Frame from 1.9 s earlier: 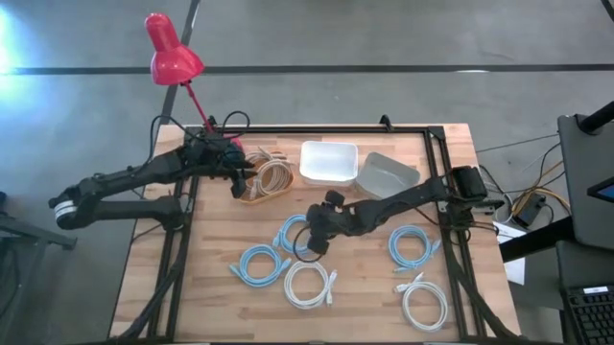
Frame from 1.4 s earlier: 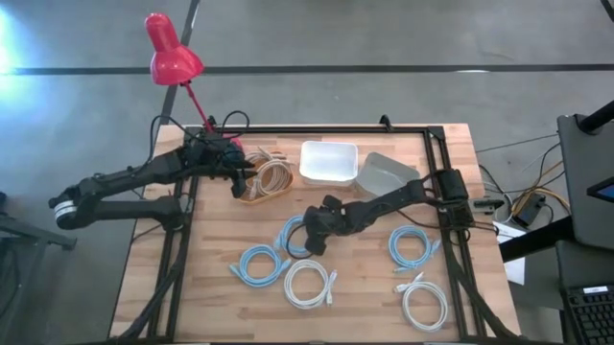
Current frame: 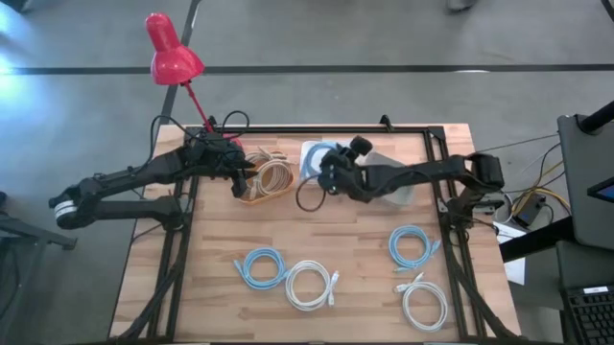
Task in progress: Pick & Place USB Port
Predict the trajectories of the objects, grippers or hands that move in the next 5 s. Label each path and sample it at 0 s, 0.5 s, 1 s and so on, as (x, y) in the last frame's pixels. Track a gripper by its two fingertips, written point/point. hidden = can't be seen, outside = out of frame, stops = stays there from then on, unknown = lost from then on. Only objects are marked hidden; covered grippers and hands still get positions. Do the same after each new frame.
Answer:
robot's left gripper: (254, 164)/(256, 170) (254, 164)/(256, 171) (254, 164)/(256, 170) (254, 164)/(256, 171) (259, 176)/(261, 183) (260, 179)/(262, 186) (260, 179)/(262, 185) (260, 179)/(262, 185) (266, 208)/(265, 216) (269, 238)/(267, 246) (269, 248)/(267, 255)
robot's right gripper: (335, 147)/(337, 145) (340, 142)/(342, 140) (338, 145)/(341, 143) (338, 145)/(343, 140) (335, 142)/(341, 136) (332, 149)/(339, 143) (333, 153)/(339, 147) (324, 156)/(330, 149) (305, 182)/(308, 173) (305, 192)/(308, 182) (306, 195)/(309, 186)

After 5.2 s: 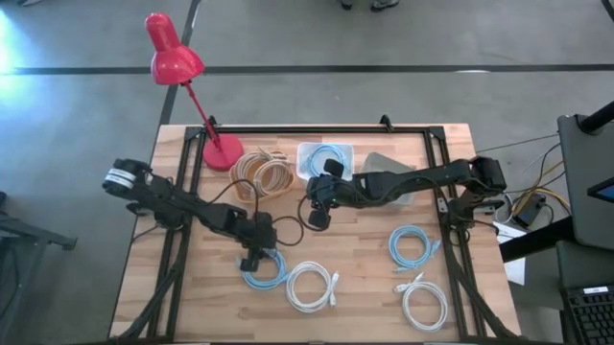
blue coiled cable: (263, 268) (274, 251) (284, 234) (290, 224) (293, 218) (294, 217) (301, 196) (310, 180) (319, 164) stops
robot's left gripper: (270, 249)/(269, 256) (272, 246)/(272, 247) (281, 217)/(281, 218) (286, 203)/(286, 204) (292, 199)/(292, 201) (293, 200)/(293, 203) (282, 179)/(284, 185) (269, 175)/(272, 181) (257, 179)/(260, 185) stops
robot's right gripper: (306, 195)/(309, 186) (307, 195)/(309, 187) (299, 211)/(301, 203) (296, 216)/(298, 205) (296, 207)/(298, 198) (298, 203)/(299, 201) (312, 182)/(312, 180) (325, 151)/(326, 149) (327, 150)/(329, 148) (328, 154)/(329, 153) (327, 157)/(331, 151)

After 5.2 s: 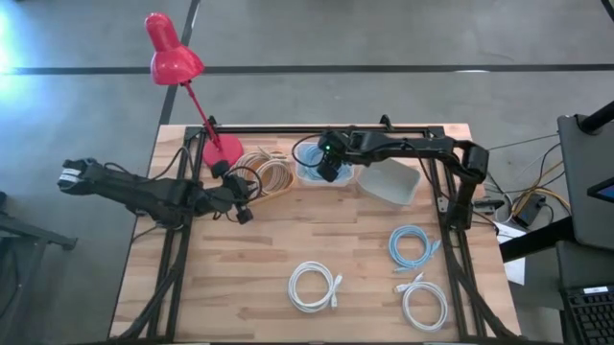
blue coiled cable: (411, 247) (411, 247) (411, 247) (411, 247) (411, 247) (410, 246) (404, 239) (381, 227) (352, 179) (331, 151) (323, 154)
robot's right gripper: (329, 157)/(334, 150) (336, 162)/(341, 156) (358, 196)/(363, 189) (384, 225)/(391, 222) (389, 245)/(395, 243) (390, 245)/(397, 243) (387, 237)/(390, 236) (360, 244)/(361, 244) (339, 204)/(340, 203) (325, 166)/(325, 165) (324, 169)/(324, 169)

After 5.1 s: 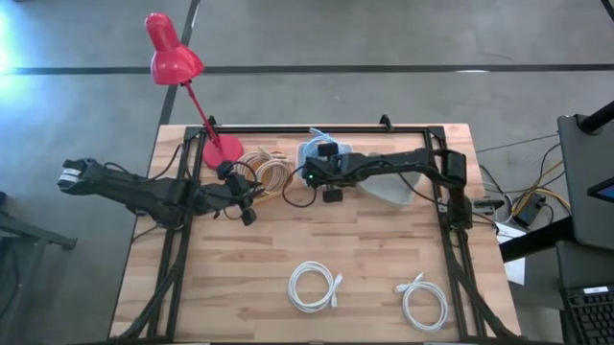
robot's left gripper: (261, 181)/(264, 186) (262, 182)/(264, 187) (262, 182)/(264, 187) (262, 182)/(264, 187) (260, 174)/(263, 179) (263, 167)/(266, 172) stops
robot's right gripper: (324, 170)/(324, 170) (324, 173)/(323, 168) (330, 180)/(330, 172) (365, 223)/(367, 217) (413, 278)/(415, 272) (418, 285)/(418, 279) (412, 288)/(412, 283) (410, 293)/(409, 287) (406, 288)/(406, 283) (399, 282)/(399, 282) (410, 292)/(410, 292)

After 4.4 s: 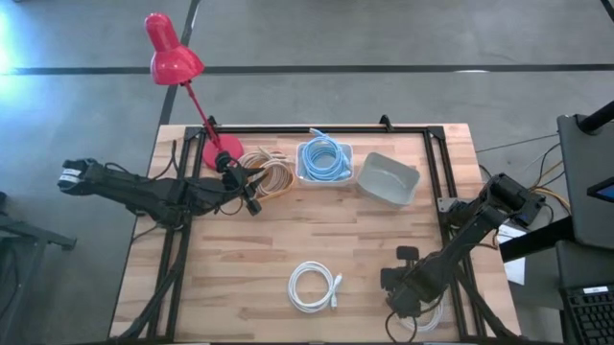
white coiled cable: (313, 287) (313, 287) (313, 287) (313, 287) (313, 287) (313, 287) (313, 287) (313, 287) (312, 285) (308, 282) (303, 274)
robot's left gripper: (263, 166)/(266, 171) (263, 166)/(266, 171) (263, 166)/(266, 171) (263, 166)/(266, 171) (265, 169)/(268, 175) (296, 205)/(296, 212) (310, 239)/(307, 252) (310, 257)/(307, 269) (311, 255)/(308, 267) (307, 262)/(307, 263) (307, 249)/(306, 250)
robot's right gripper: (400, 283)/(400, 283) (407, 290)/(407, 290) (413, 287)/(413, 287) (412, 287)/(412, 287) (411, 286)/(411, 286) (412, 284)/(412, 284) (412, 284)/(412, 284) (408, 280)/(408, 280) (392, 266)/(392, 266) (369, 240)/(369, 240) (354, 225)/(354, 225)

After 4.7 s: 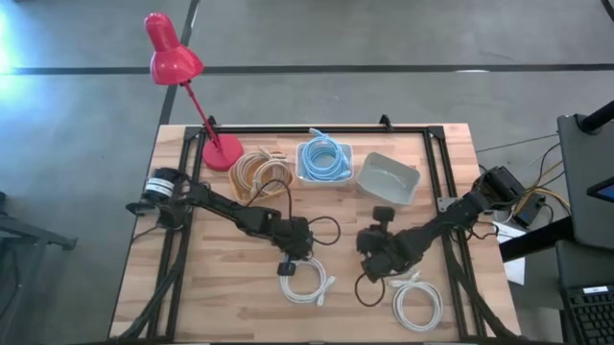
white coiled cable: (305, 280) (302, 271) (298, 262) (311, 242) (326, 224) (327, 215) (356, 192) (381, 175) (384, 180) stops
robot's left gripper: (307, 258)/(307, 259) (304, 244)/(303, 245) (300, 239)/(300, 240) (307, 222)/(307, 223) (323, 207)/(324, 208) (324, 204)/(324, 205) (324, 203)/(324, 205) (323, 191)/(325, 202) stops
robot's right gripper: (365, 229)/(365, 229) (348, 221)/(348, 221) (344, 221)/(344, 218) (349, 219)/(350, 209) (335, 220)/(337, 211) (334, 208)/(335, 204) (348, 200)/(348, 199) (396, 165)/(396, 165) (392, 172)/(392, 171) (390, 177)/(393, 172) (384, 163)/(390, 155)

